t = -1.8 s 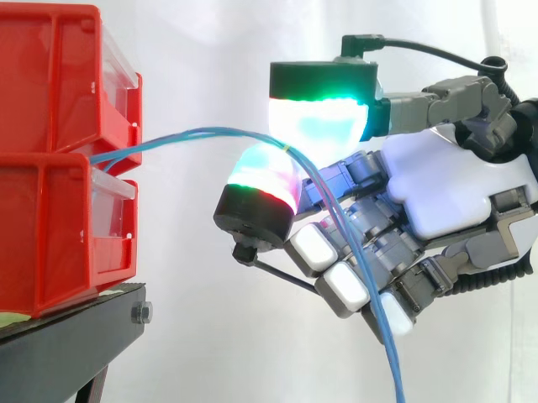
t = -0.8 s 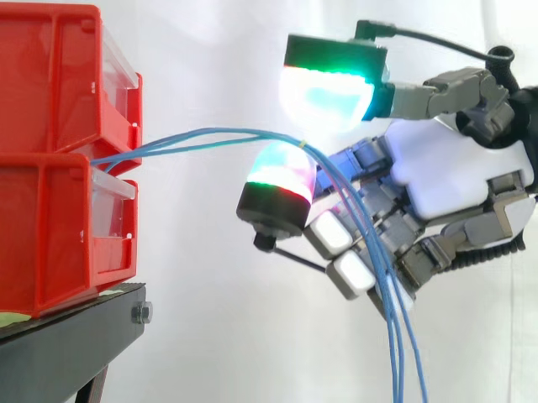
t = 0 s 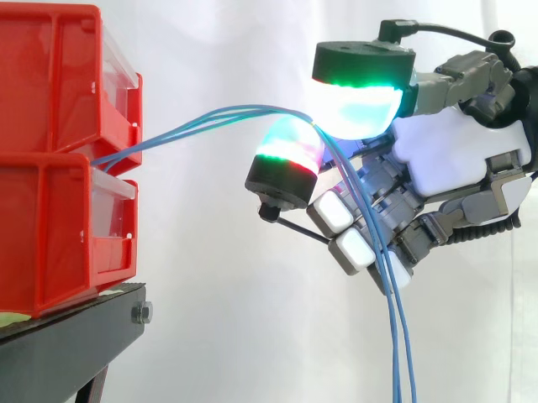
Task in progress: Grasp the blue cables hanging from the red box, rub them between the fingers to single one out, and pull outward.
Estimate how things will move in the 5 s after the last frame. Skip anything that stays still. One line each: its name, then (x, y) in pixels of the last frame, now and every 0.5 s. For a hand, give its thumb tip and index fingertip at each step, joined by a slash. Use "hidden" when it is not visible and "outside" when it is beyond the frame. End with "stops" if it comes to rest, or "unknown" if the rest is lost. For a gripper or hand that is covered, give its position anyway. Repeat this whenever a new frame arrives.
blue cable: (307, 118) (319, 121) (318, 118) (319, 120) (323, 127) (336, 134) (324, 128) (323, 132) (321, 135) (320, 135) (323, 132)
blue cable: (303, 118) (309, 116) (310, 115) (313, 118) (317, 125) (325, 129) (319, 125) (317, 130) (315, 134) (314, 135) (317, 130)
blue cable: (301, 117) (303, 113) (306, 113) (308, 116) (312, 123) (319, 128) (314, 123) (312, 128) (311, 133) (308, 133) (311, 128)
five-fingered robot hand: (343, 128)/(295, 126) (367, 143)/(298, 123) (354, 130)/(304, 124) (349, 127)/(307, 127) (362, 140)/(308, 133) (363, 121)/(314, 137) (346, 128)/(318, 135) (351, 135)/(317, 141) (355, 142)/(316, 146) (367, 153)/(315, 148) (380, 155)/(314, 143)

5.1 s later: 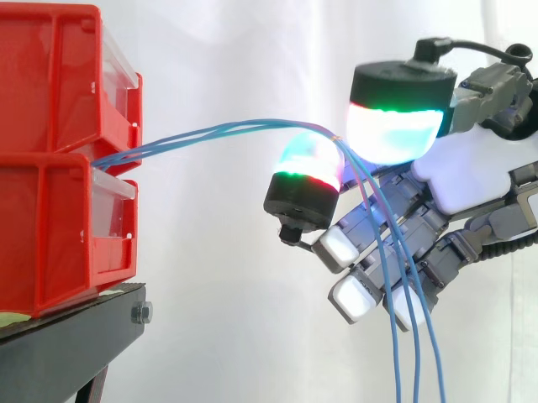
blue cable: (324, 131) (331, 132) (337, 124) (316, 85) (319, 90) (327, 107) (333, 117) (338, 124) (344, 132) (342, 135) (336, 136)
blue cable: (318, 129) (323, 130) (329, 119) (325, 99) (325, 106) (327, 116) (327, 121) (330, 126) (336, 132) (335, 135) (330, 135)
blue cable: (312, 128) (320, 129) (326, 119) (322, 100) (323, 109) (325, 119) (326, 122) (328, 126) (333, 132) (332, 135) (327, 135)
five-fingered robot hand: (382, 154)/(314, 142) (372, 129)/(321, 142) (363, 126)/(325, 132) (372, 129)/(332, 116) (374, 129)/(333, 126) (362, 122)/(333, 136) (352, 117)/(333, 138) (345, 119)/(332, 140) (337, 125)/(332, 143) (340, 131)/(330, 145) (350, 136)/(327, 147)

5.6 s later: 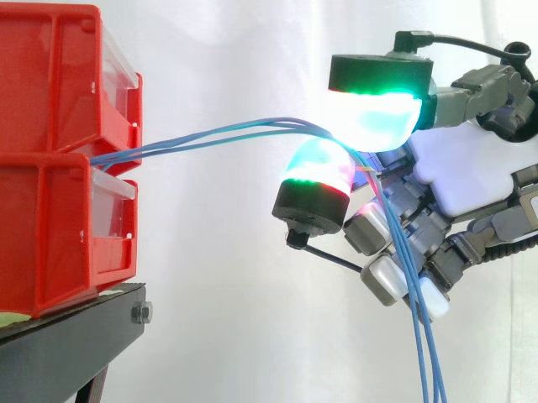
blue cable: (328, 136) (332, 152) (319, 204) (317, 206) (319, 188) (324, 194) (324, 192) (321, 175) (318, 156) (315, 137) (313, 122)
blue cable: (324, 135) (330, 152) (318, 205) (316, 214) (338, 187) (155, 256) (172, 259) (167, 260) stops
blue cable: (321, 135) (324, 151) (316, 206) (314, 215) (313, 228) (150, 259) (161, 263) stops
five-fingered robot hand: (361, 142)/(324, 149) (356, 152)/(325, 163) (424, 220)/(400, 236) (420, 219)/(422, 245) (423, 194)/(431, 240) (451, 215)/(430, 247) (442, 212)/(429, 245) (416, 196)/(419, 230) (397, 193)/(417, 218) (378, 190)/(414, 206) (362, 186)/(414, 197)

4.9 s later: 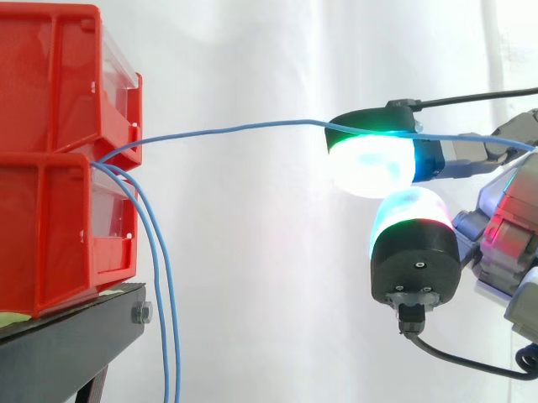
blue cable: (313, 122) (315, 123) (314, 121) (313, 116) (313, 114) (313, 119) (313, 120) (313, 121) (313, 121) (318, 115) (382, 121)
five-fingered robot hand: (363, 188)/(413, 196) (358, 179)/(417, 201) (370, 162)/(427, 219) (370, 161)/(423, 225) (373, 161)/(420, 231) (392, 164)/(416, 237) (396, 152)/(409, 220) (398, 135)/(400, 196) (399, 119)/(392, 173) (395, 118)/(383, 160) (355, 92)/(328, 131)

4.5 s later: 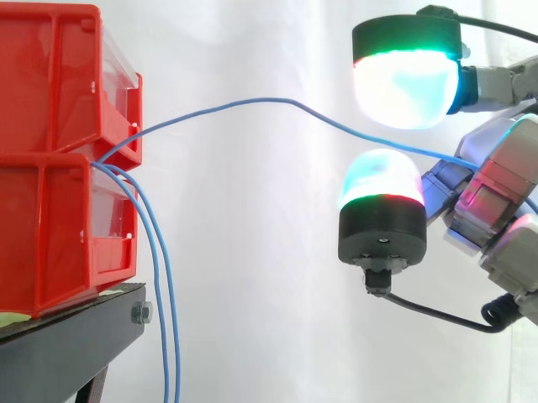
blue cable: (318, 115) (382, 121) (370, 120) (375, 107) (382, 86) (378, 109) (375, 109) (372, 108) (373, 110) (375, 112) (380, 135)
five-fingered robot hand: (395, 118)/(383, 160) (355, 92)/(328, 131) (335, 91)/(308, 120) (333, 81)/(313, 94) (353, 52)/(336, 83) (355, 95)/(341, 109) (352, 97)/(344, 110) (349, 98)/(346, 111) (353, 97)/(345, 112) (358, 81)/(345, 112) (369, 111)/(358, 137)

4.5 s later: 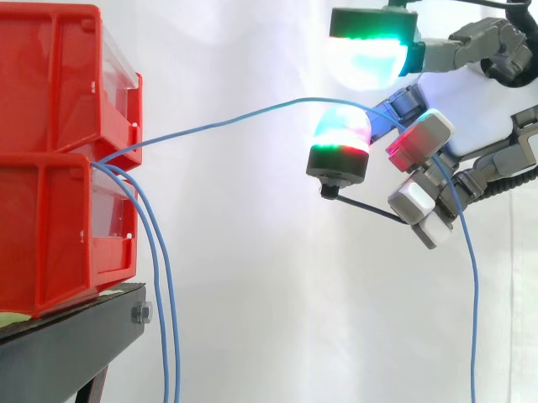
blue cable: (375, 112) (380, 135) (385, 158) (385, 174) (368, 160) (352, 133) (345, 117) (342, 116) (342, 116) (344, 118) (346, 119)
five-fingered robot hand: (358, 81)/(345, 112) (369, 111)/(358, 137) (380, 142)/(371, 163) (387, 165)/(379, 180) (377, 154)/(367, 167) (360, 129)/(349, 141) (351, 114)/(338, 124) stops

